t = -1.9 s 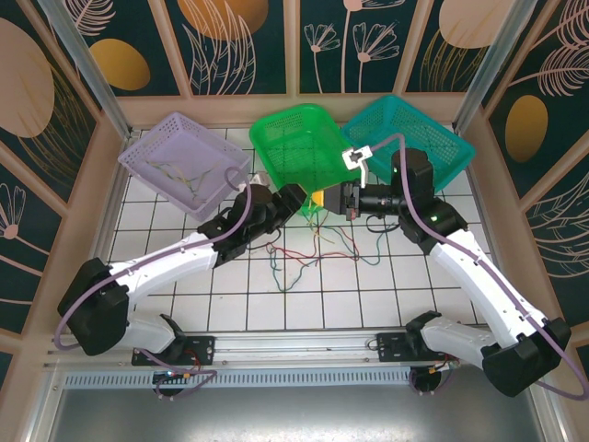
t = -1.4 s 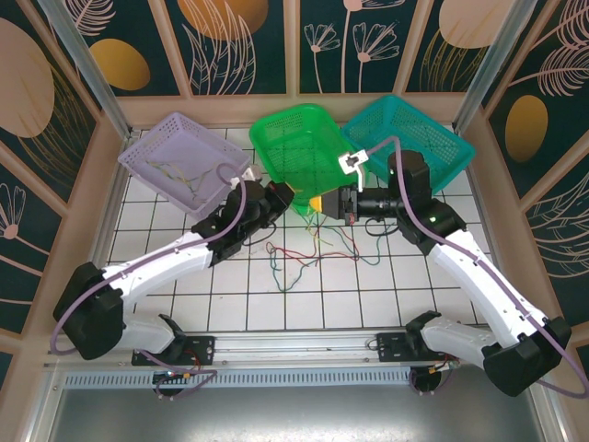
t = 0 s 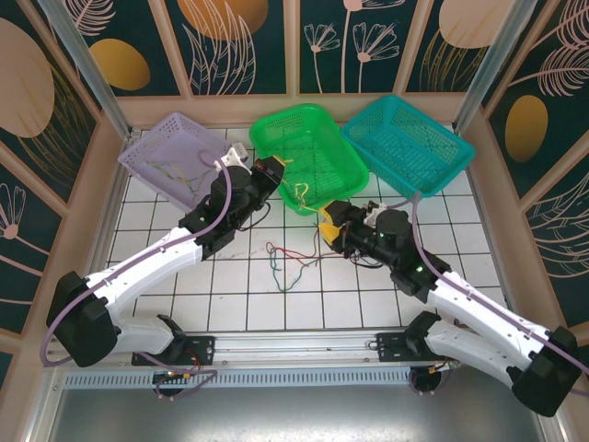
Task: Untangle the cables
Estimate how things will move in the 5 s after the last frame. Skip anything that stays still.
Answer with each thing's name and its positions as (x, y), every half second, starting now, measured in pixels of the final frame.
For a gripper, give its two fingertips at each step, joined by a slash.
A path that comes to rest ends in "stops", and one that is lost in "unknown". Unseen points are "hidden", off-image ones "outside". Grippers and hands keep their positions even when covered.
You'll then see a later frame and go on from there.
yellow cable: (301, 192) (302, 192) (295, 193) (290, 195) (244, 185) (199, 175) (189, 175) (186, 177) (184, 176) stops
robot's left gripper: (279, 160)/(279, 160) (280, 161)/(280, 160) (265, 142)/(265, 142) (229, 115)/(229, 115) (189, 112)/(190, 111) (156, 129)/(156, 129) (158, 138)/(161, 134) (152, 148)/(171, 130) (146, 131)/(165, 112) (238, 180)/(253, 170) (308, 240)/(323, 234)
robot's right gripper: (321, 209)/(321, 224) (318, 203)/(317, 207) (325, 224)/(325, 225) (357, 250)/(357, 250) (319, 222)/(319, 222) (254, 172)/(255, 172) (235, 148)/(235, 148) (228, 148)/(232, 148) (230, 146)/(240, 148) (318, 168)/(326, 175) (393, 219)/(404, 229)

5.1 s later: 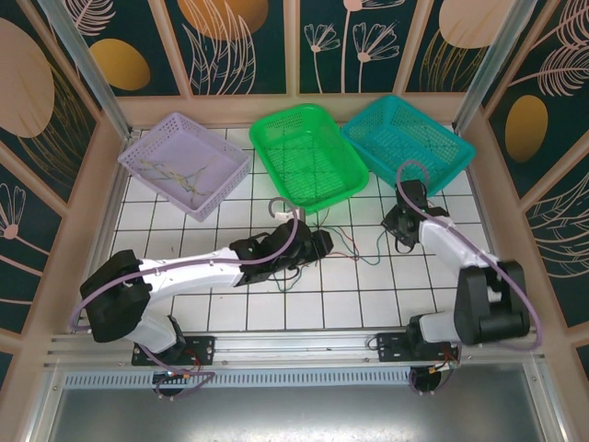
green cable: (358, 244) (358, 244) (363, 230) (375, 206) (364, 210) (340, 197) (330, 194) (314, 182) (307, 166) (303, 182) (300, 187)
robot's left gripper: (313, 244)/(328, 239) (317, 246)/(332, 240) (317, 253)/(330, 248) (312, 227)/(328, 216) (309, 196)/(327, 179) (291, 165)/(292, 165) (289, 141)/(303, 134) (246, 142)/(273, 125) (226, 183)/(246, 165) (237, 198)/(257, 181) (253, 228)/(273, 214)
robot's right gripper: (391, 223)/(401, 231) (387, 226)/(392, 230) (401, 198)/(402, 198) (427, 167)/(427, 167) (400, 167)/(401, 167) (399, 197)/(399, 197) (384, 222)/(384, 222) (385, 182)/(385, 182) (362, 153)/(362, 153) (344, 154)/(349, 172) (368, 172)/(377, 188)

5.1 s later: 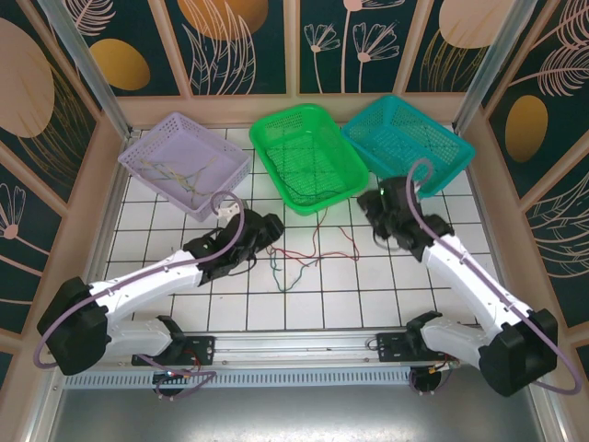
red cable: (337, 251) (337, 251) (334, 248) (330, 238) (326, 228) (320, 216) (315, 207) (332, 191) (363, 170) (387, 154) (387, 154)
robot's left gripper: (257, 235)/(276, 223) (279, 253)/(297, 244) (283, 246)/(300, 237) (302, 215)/(319, 200) (312, 206)/(319, 194) (302, 172)/(302, 171) (308, 169)/(309, 169) (255, 148)/(281, 135) (279, 187)/(302, 177) (272, 222)/(293, 211) (253, 252)/(270, 243)
robot's right gripper: (364, 200)/(372, 214) (344, 248)/(351, 267) (355, 250)/(355, 251) (358, 208)/(358, 208) (338, 215)/(338, 215) (320, 217)/(320, 217) (306, 222)/(306, 222) (363, 175)/(363, 175) (426, 128)/(427, 128) (399, 141)/(416, 146) (338, 223)/(353, 231)

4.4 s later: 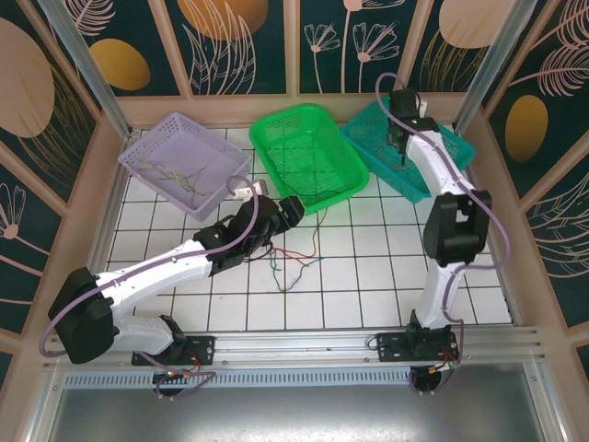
red cable: (299, 247) (299, 247) (299, 247) (299, 247) (301, 243) (315, 232) (336, 216) (343, 204) (340, 196) (352, 185) (366, 183)
robot's left gripper: (276, 214)/(297, 203) (253, 250)/(271, 240) (258, 253)/(268, 250) (262, 254)/(273, 251) (275, 266)/(289, 263) (282, 266)/(283, 266) (273, 259)/(282, 256) (315, 223)/(331, 217) (335, 222)/(344, 218) (316, 235)/(316, 235) (298, 242)/(299, 242)
robot's right gripper: (402, 136)/(418, 139) (346, 208)/(362, 215) (326, 228)/(340, 236) (314, 227)/(324, 232) (323, 226)/(324, 226) (337, 212)/(337, 212) (380, 194)/(380, 194) (376, 186)/(376, 186) (373, 187)/(373, 187) (406, 145)/(406, 145) (434, 130)/(434, 130)

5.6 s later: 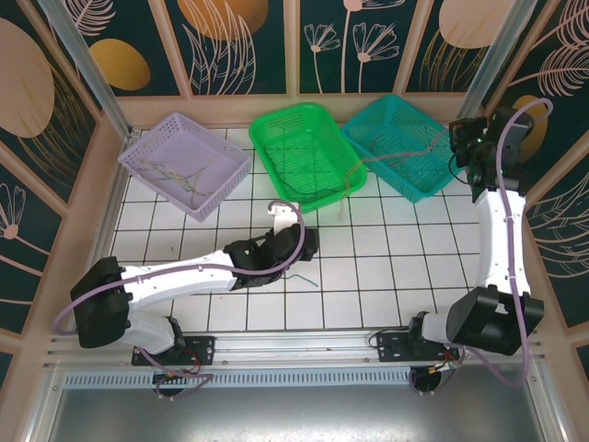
red cable: (384, 160) (383, 126) (399, 118) (391, 128) (394, 138) (402, 146) (412, 149) stops
robot's left gripper: (292, 230)/(312, 231) (279, 214)/(298, 211) (282, 223)/(298, 220) (282, 227)/(297, 224) (281, 227)/(296, 224) (277, 228)/(292, 225) (276, 231)/(292, 226) (254, 253)/(265, 247) (244, 250)/(250, 246) (245, 252)/(252, 248) (247, 253)/(254, 249)
robot's right gripper: (452, 125)/(452, 125) (471, 122)/(471, 122) (483, 139)/(483, 140) (464, 128)/(464, 128) (445, 148)/(445, 150) (443, 126)/(445, 147) (476, 134)/(483, 153) (371, 164)/(385, 174) (300, 247)/(315, 246) (288, 241)/(301, 239) (291, 248)/(302, 241)

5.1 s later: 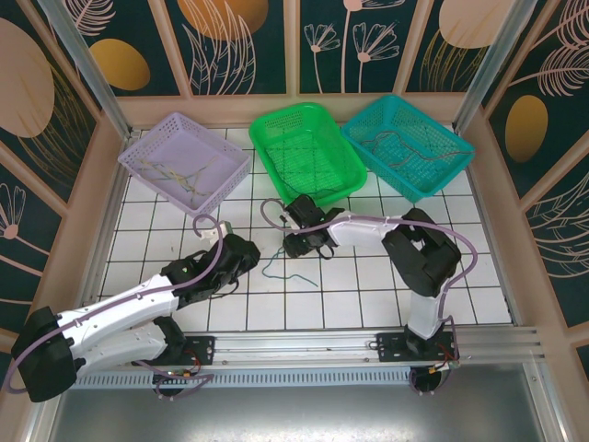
green cable: (284, 265) (282, 264) (278, 261) (273, 258) (269, 255) (270, 222) (270, 221) (269, 216) (274, 218) stops
robot's left gripper: (247, 253)/(254, 249) (248, 254)/(255, 250) (250, 257)/(257, 252) (242, 274)/(256, 266) (245, 266)/(261, 259) (241, 228)/(258, 222) (255, 218)/(255, 218) (253, 204)/(254, 204) (272, 213)/(272, 213) (267, 211)/(268, 212) (274, 208)/(274, 209)
robot's right gripper: (291, 248)/(302, 241) (284, 245)/(291, 240) (285, 244)/(285, 243) (287, 240)/(287, 240) (288, 239)/(288, 239) (298, 208)/(298, 208) (300, 210)/(300, 210) (299, 219)/(299, 219) (309, 195)/(309, 195) (310, 203)/(318, 200) (301, 230)/(307, 224)

